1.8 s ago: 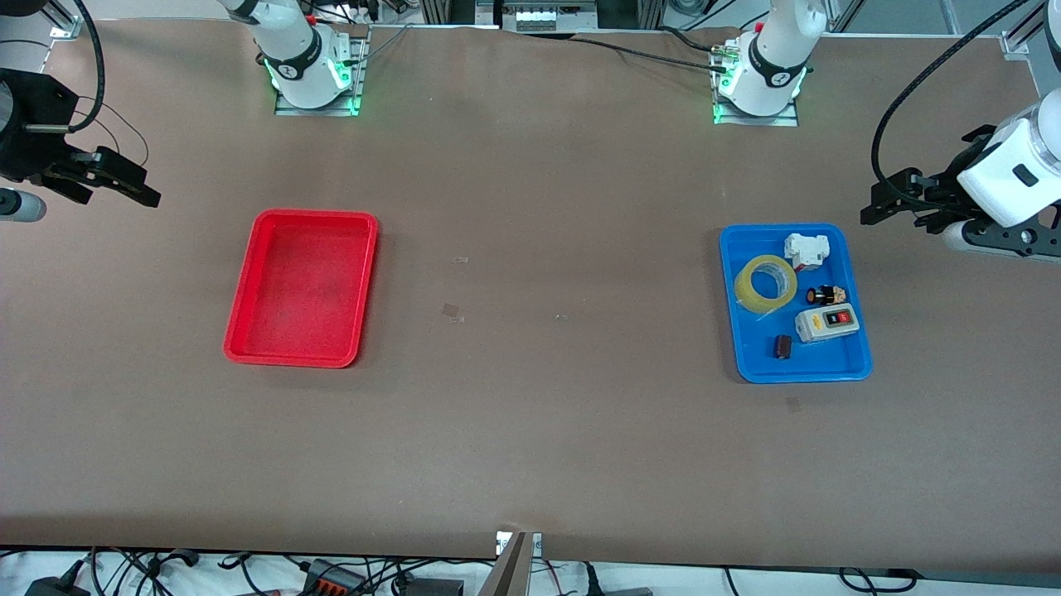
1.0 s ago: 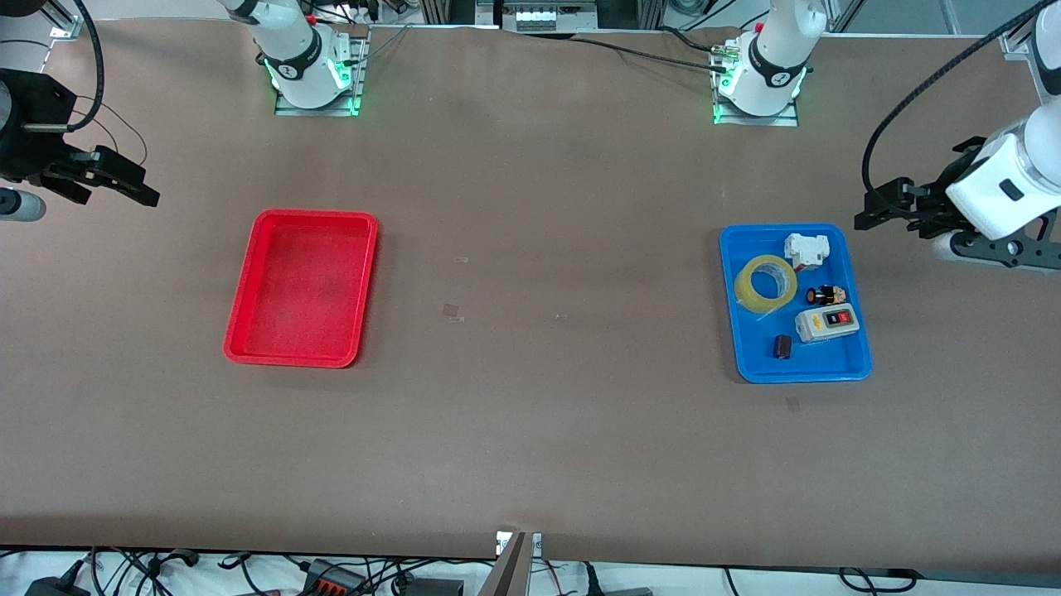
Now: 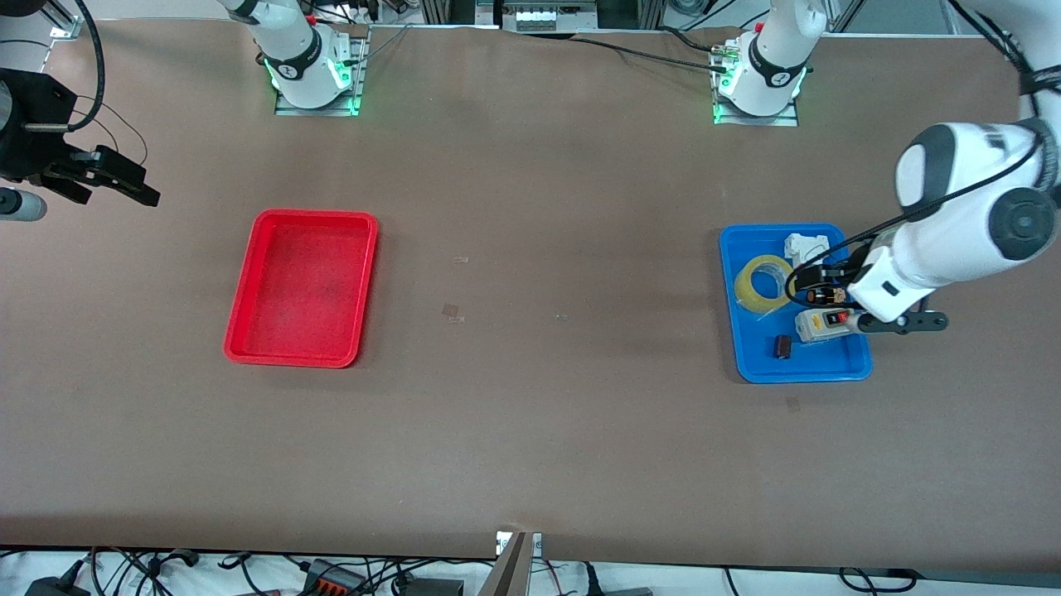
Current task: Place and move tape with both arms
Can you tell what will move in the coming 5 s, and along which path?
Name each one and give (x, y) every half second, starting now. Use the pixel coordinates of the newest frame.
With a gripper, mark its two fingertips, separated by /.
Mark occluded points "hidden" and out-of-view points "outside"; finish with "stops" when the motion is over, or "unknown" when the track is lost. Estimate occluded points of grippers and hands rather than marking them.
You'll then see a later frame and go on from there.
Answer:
yellow tape roll: (764, 283) (764, 283) (764, 283) (764, 283) (764, 283) (761, 283) (769, 284) (733, 279) (659, 266) (586, 261) (533, 264)
robot's left gripper: (802, 285)/(853, 284) (770, 287)/(813, 285) (763, 283)/(806, 281) (757, 280)/(798, 278) (764, 280)/(790, 278) (775, 281)/(786, 280) (784, 282)/(796, 281) (755, 279)/(768, 279) (678, 261)/(691, 260) (596, 252)/(608, 250) (542, 256)/(553, 253)

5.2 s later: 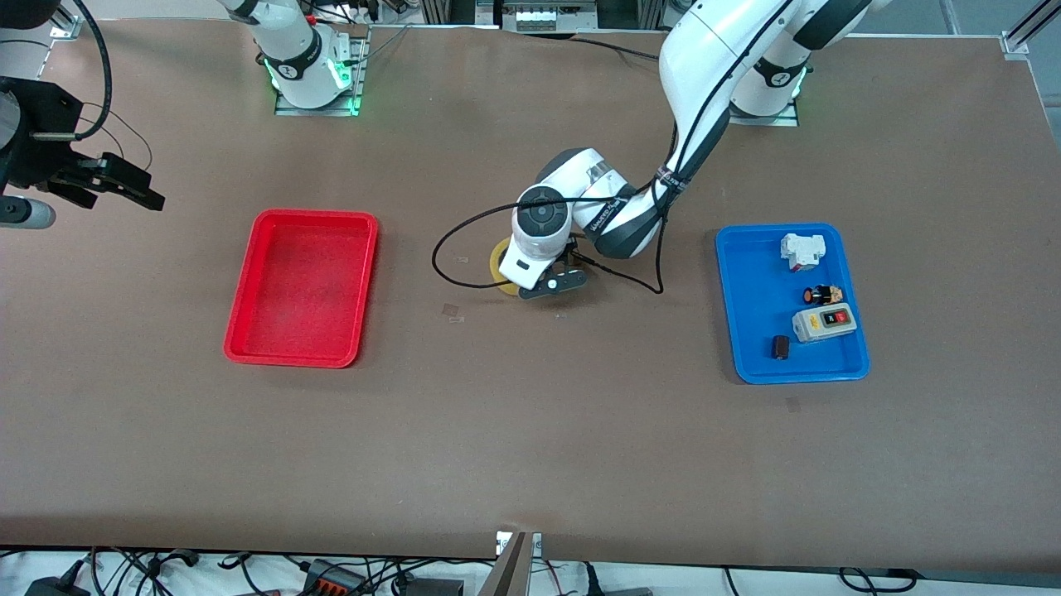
yellow tape roll: (517, 267) (516, 270) (516, 270) (516, 270) (516, 270) (516, 270) (516, 270) (516, 271) (514, 274) (454, 281) (363, 290)
robot's left gripper: (532, 259)/(543, 256) (517, 266)/(549, 257) (568, 277)/(613, 261) (675, 281)/(728, 269) (799, 260)/(861, 257) (856, 244)/(919, 241) (840, 215)/(903, 216) (840, 212)/(903, 214) (865, 213)/(928, 213) (861, 212)/(924, 212) (861, 203)/(924, 203)
robot's right gripper: (84, 198)/(150, 202) (111, 211)/(175, 212) (177, 230)/(240, 231) (286, 251)/(344, 250) (392, 262)/(444, 264) (462, 269)/(509, 271) (510, 271)/(553, 272) (517, 273)/(559, 273) (530, 277)/(546, 277) (506, 285)/(516, 286) (379, 296)/(390, 298)

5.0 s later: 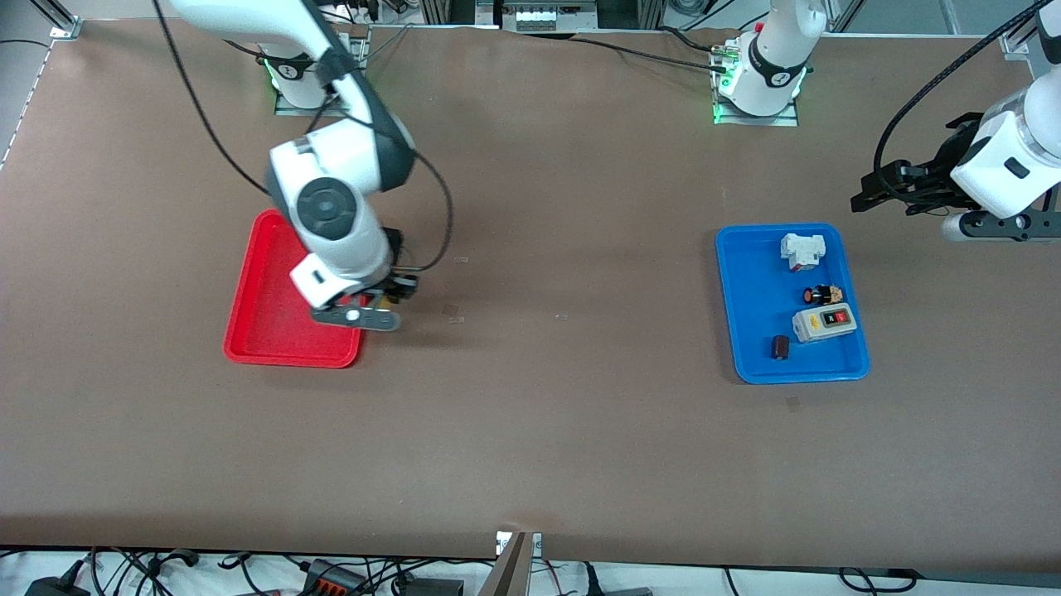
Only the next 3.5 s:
yellow tape roll: (363, 290) (295, 283) stops
robot's right gripper: (379, 296)/(390, 298) (311, 285)/(321, 285) (308, 277)/(318, 277) (298, 280)/(328, 281) (250, 284)/(298, 287) (146, 247)/(205, 254) (89, 194)/(153, 205) (79, 192)/(144, 200)

